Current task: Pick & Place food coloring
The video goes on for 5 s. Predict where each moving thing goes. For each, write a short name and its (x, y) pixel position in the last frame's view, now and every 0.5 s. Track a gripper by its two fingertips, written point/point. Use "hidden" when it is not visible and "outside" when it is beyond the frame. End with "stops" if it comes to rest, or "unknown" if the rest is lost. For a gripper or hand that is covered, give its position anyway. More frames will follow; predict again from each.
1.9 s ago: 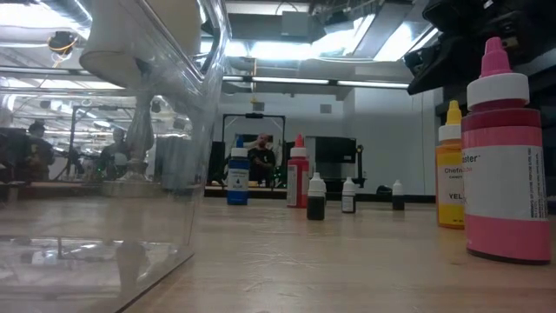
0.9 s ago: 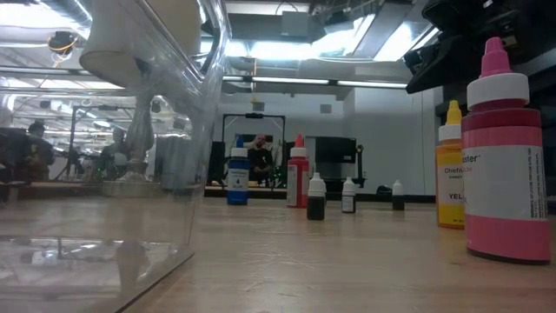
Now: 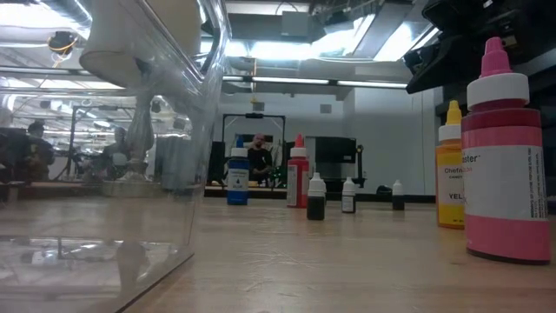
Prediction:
small dark green food coloring bottle: (316, 197) (316, 197) (316, 197) (316, 197) (316, 197) (316, 197) (339, 202) (378, 209) (416, 216) (424, 217) (424, 217)
robot's left gripper: outside (188, 40)/(204, 23) (294, 79)/(298, 69) (304, 136)/(301, 132) (325, 169)/(326, 167) (321, 187)/(321, 186) (321, 197)/(323, 197) (316, 198)/(316, 198) (315, 198)/(316, 198) (304, 135)/(305, 135) (373, 96)/(377, 90)
robot's right gripper: (409, 91)/(407, 91) (409, 91)/(407, 91) (409, 91)/(407, 91) (410, 92)/(408, 92) (411, 93)/(409, 93) (412, 94)/(410, 95) (413, 95)/(411, 95) (413, 95)/(411, 95) (413, 95)/(411, 95) (412, 66)/(409, 67) (410, 73)/(404, 75)

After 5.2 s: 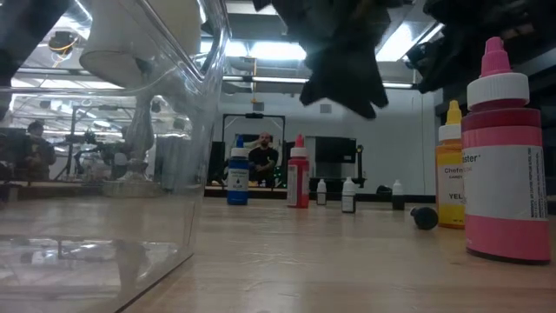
robot's left gripper: (377, 120)/(387, 109) (393, 180)/(428, 163) (389, 215)/(428, 204) (410, 213)/(453, 199) (389, 233)/(429, 228) (385, 232)/(412, 232) (389, 228)/(415, 231) (390, 227)/(408, 230) (380, 227)/(387, 228) (308, 88)/(313, 87) (288, 7)/(294, 4)
robot's right gripper: (429, 91)/(421, 92) (435, 93)/(426, 93) (438, 92)/(428, 92) (438, 92)/(428, 92) (438, 92)/(428, 92) (438, 92)/(428, 92) (438, 92)/(428, 92) (438, 92)/(428, 92) (438, 92)/(428, 93) (398, 45)/(391, 46) outside

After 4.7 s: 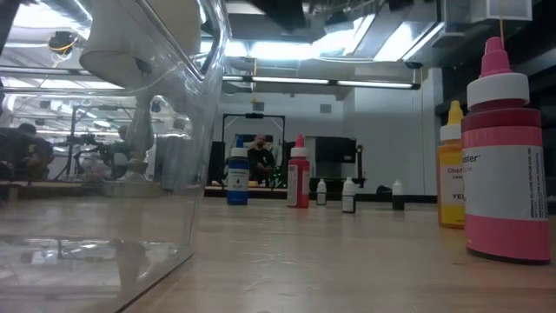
robot's left gripper: (295, 34)/(301, 31) (288, 4)/(294, 1) outside outside outside outside outside outside outside outside outside

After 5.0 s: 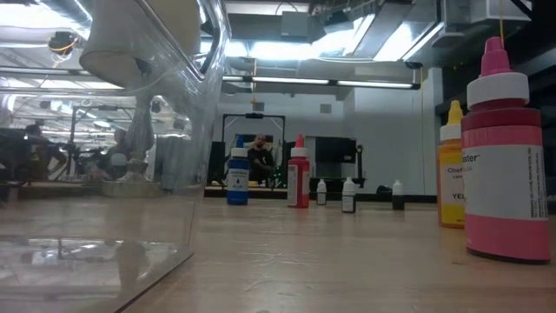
robot's left gripper: outside outside outside outside (125, 6)/outside (133, 3)/outside outside outside outside outside outside
robot's right gripper: outside outside outside outside outside outside outside outside outside outside outside/(263, 11)

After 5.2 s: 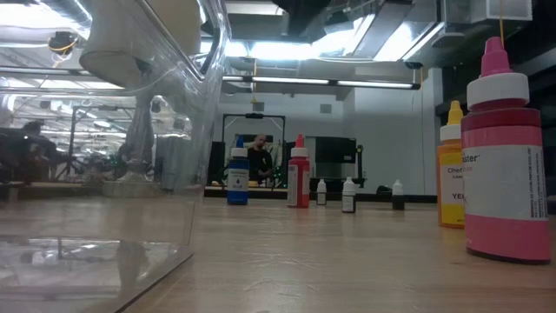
robot's right gripper: (306, 22)/(295, 35) outside outside outside outside outside outside outside outside stops

